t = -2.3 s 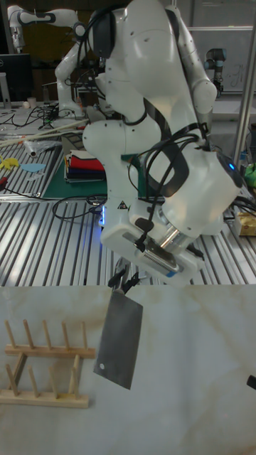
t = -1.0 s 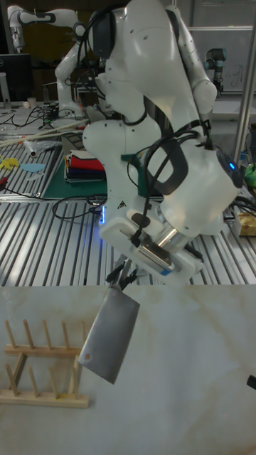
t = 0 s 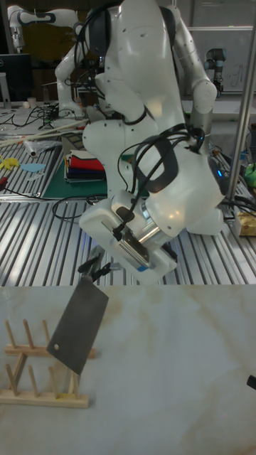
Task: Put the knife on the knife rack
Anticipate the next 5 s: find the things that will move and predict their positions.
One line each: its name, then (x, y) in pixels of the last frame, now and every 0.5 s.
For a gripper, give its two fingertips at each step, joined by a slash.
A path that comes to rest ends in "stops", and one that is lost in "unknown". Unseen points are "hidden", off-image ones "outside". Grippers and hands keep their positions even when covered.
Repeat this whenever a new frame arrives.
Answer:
steel cleaver knife: (78, 318) (71, 319) (63, 320) (55, 320) (46, 321) (39, 322) (30, 325) (21, 327) (20, 328) (18, 328) (16, 328)
robot gripper: (79, 271)/(91, 279) (71, 270)/(83, 279) (64, 270)/(75, 279) (56, 270)/(67, 279) (48, 272)/(59, 281) (42, 273)/(53, 282) (32, 275)/(44, 284) (23, 277)/(34, 287) (21, 277)/(33, 287) (20, 278)/(31, 287) (18, 278)/(30, 287)

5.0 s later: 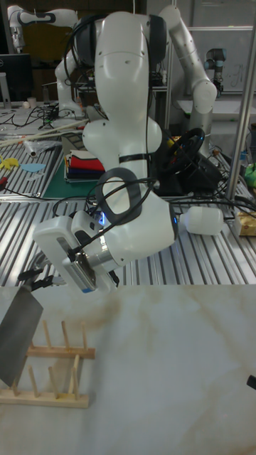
steel cleaver knife: (16, 328) (16, 327) (15, 327) (15, 327) (16, 327) (16, 327) (18, 331) (21, 334) (23, 337) (26, 343) (28, 348)
robot gripper: (18, 278)/(30, 287) (18, 278)/(29, 287) (18, 277)/(29, 287) (19, 278)/(30, 287) (20, 278)/(31, 288) (21, 278)/(32, 288) (23, 282)/(34, 291) (25, 285)/(36, 295) (27, 289)/(38, 298) (30, 294)/(40, 304) (31, 298)/(42, 307)

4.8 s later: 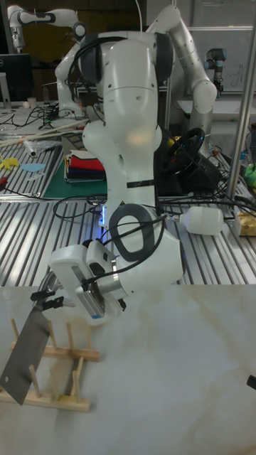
steel cleaver knife: (27, 347) (28, 349) (29, 351) (29, 352) (28, 354) (30, 353) (30, 353) (30, 353) (30, 354) (31, 355) (31, 356)
robot gripper: (31, 297)/(42, 307) (31, 299)/(42, 308) (32, 300)/(42, 309) (31, 302)/(42, 311) (32, 303)/(43, 312) (35, 303)/(45, 312) (35, 304)/(45, 313) (35, 305)/(46, 314) stops

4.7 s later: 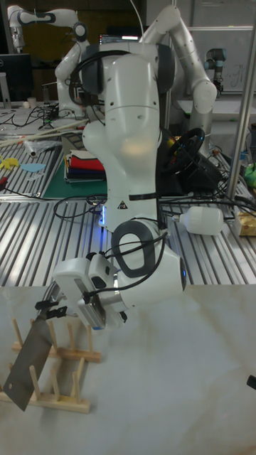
robot gripper: (36, 306)/(46, 315) (36, 307)/(46, 316) (35, 306)/(47, 316) (33, 303)/(49, 319) (31, 301)/(51, 321) (31, 300)/(53, 323) (30, 300)/(54, 325) (38, 298)/(62, 324) (52, 296)/(75, 323) (66, 290)/(93, 315) (77, 285)/(108, 307)

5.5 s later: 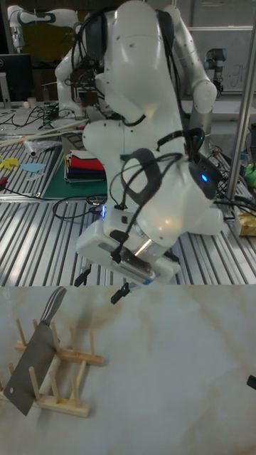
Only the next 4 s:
robot gripper: (76, 285)/(112, 302) (78, 280)/(119, 290) (81, 274)/(123, 281) (85, 266)/(128, 270) (89, 257)/(132, 260) (93, 250)/(135, 251) (100, 250)/(128, 251) (106, 250)/(121, 251) (112, 250)/(116, 251)

